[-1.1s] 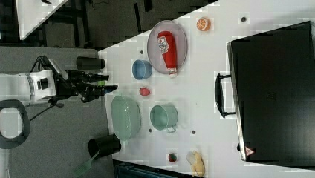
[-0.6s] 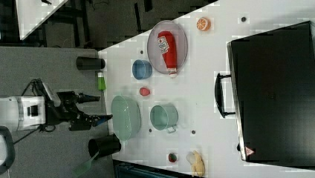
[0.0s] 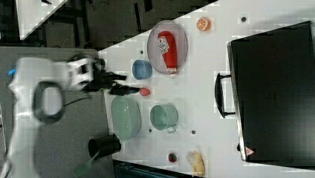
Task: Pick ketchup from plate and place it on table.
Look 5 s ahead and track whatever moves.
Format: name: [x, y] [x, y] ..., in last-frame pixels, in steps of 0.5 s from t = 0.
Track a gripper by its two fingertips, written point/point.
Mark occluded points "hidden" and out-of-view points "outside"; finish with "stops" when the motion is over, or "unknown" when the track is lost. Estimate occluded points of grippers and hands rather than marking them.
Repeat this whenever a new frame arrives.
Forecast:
red ketchup bottle: [168, 52] [168, 52] [168, 52] [168, 52] [169, 52] [170, 52] [171, 52] [145, 54] [125, 60] [147, 76] [169, 93]
robot gripper: [127, 78]/[140, 89] [140, 70]/[151, 78] [153, 62]/[162, 67] [167, 54]/[173, 56] [170, 53]/[175, 55] [172, 52]/[177, 54] [174, 52]/[179, 53] [150, 57]/[155, 57] [131, 64]/[137, 63] [152, 80]/[158, 80] [173, 96]/[179, 97]

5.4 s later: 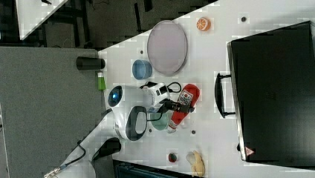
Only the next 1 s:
robot gripper: [188, 108]/[194, 110] [160, 94]/[171, 101] [134, 81]/[150, 92]

